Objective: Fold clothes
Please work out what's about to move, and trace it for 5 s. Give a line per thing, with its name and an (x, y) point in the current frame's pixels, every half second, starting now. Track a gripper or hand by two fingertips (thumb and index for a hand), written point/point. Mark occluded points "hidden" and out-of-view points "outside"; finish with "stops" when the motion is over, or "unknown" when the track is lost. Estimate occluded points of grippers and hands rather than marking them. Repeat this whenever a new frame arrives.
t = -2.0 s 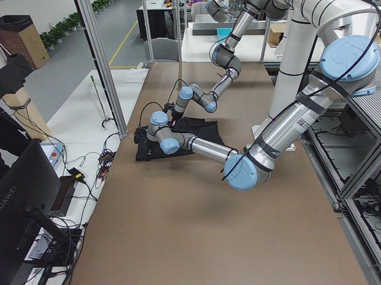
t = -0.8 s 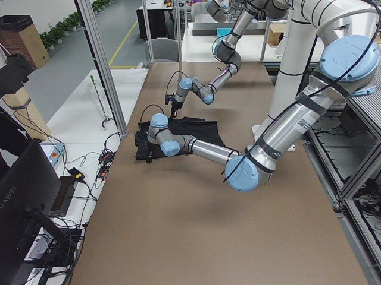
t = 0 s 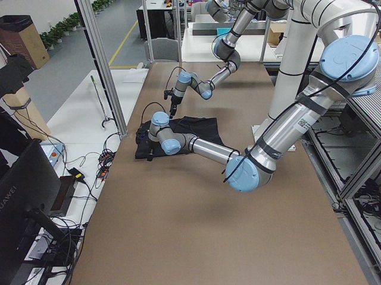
left gripper: (149, 161)/(150, 158) (174, 158)/(175, 155) (199, 155)/(201, 152) (220, 150)/(220, 147) (224, 149)/(224, 145) (222, 149)/(222, 146) (219, 149)/(219, 146) (218, 146)/(218, 144) stops
right gripper: (170, 118)/(173, 118) (179, 114)/(183, 114) (189, 110)/(193, 109) (192, 108)/(198, 107) (192, 108)/(198, 107) (192, 108)/(198, 107) (192, 108)/(198, 107) (193, 111)/(200, 109) (198, 114)/(204, 113) (204, 118)/(208, 118) (202, 119)/(205, 120)

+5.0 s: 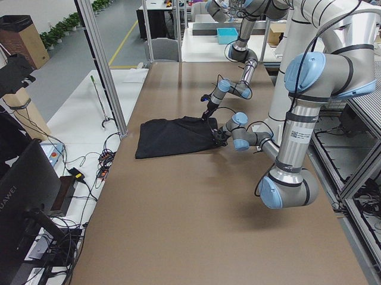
black T-shirt: (177, 137) (178, 137) (187, 135) (197, 132) (197, 133) (195, 134) (192, 136) (191, 136) stops
left gripper: (217, 145)/(217, 144) (217, 145)/(218, 143) (225, 138)/(225, 136) (232, 130)/(233, 129) (222, 131)/(223, 129) (205, 134)/(205, 132) (191, 136)/(191, 134) (183, 136)/(184, 134) (177, 137)/(178, 134) (179, 140)/(180, 137) (180, 143)/(181, 140)
right gripper: (202, 119)/(205, 120) (203, 119)/(205, 120) (213, 112)/(215, 113) (223, 105)/(225, 106) (216, 105)/(218, 106) (201, 109)/(203, 109) (191, 110)/(193, 110) (187, 107)/(188, 108) (184, 106)/(186, 107) (188, 111)/(191, 112) (192, 116)/(195, 117)

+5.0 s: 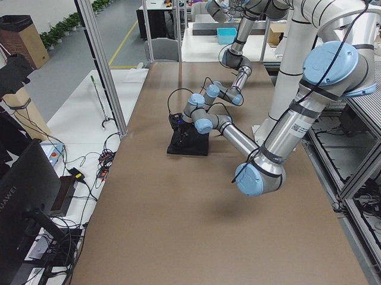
black T-shirt: (189, 137) (189, 137) (189, 137) (189, 137) (188, 137) (180, 139) (173, 142) stops
green-handled reacher tool: (100, 101) (100, 101) (100, 101) (100, 101) (100, 101) (100, 101) (100, 101) (100, 101) (96, 101) (92, 100) (113, 96)
left gripper: (180, 143)/(182, 140) (184, 143)/(185, 140) (187, 142)/(189, 140) (188, 143)/(190, 141) (186, 143)/(187, 141) (173, 141)/(174, 139) (160, 139)/(161, 137) (158, 149)/(160, 145) (148, 197)/(150, 194) (137, 247)/(141, 244) (148, 273)/(155, 272)
right gripper: (192, 117)/(195, 118) (179, 116)/(181, 116) (165, 114)/(167, 115) (161, 113)/(163, 114) (162, 112)/(165, 113) (166, 110)/(169, 111) (170, 108)/(173, 108) (175, 105)/(177, 105) (179, 86)/(182, 86) (183, 67)/(187, 67) (190, 51)/(194, 51)
hand on the left: outside outside outside outside outside outside (36, 87)/(37, 91) (56, 87)/(57, 90) (64, 84)/(66, 88) (72, 81)/(74, 86) (85, 82)/(87, 88)
hand on the right: outside outside outside outside outside outside outside (46, 77)/(48, 80) (59, 74)/(61, 78) (72, 72)/(74, 76) (83, 75)/(86, 78)

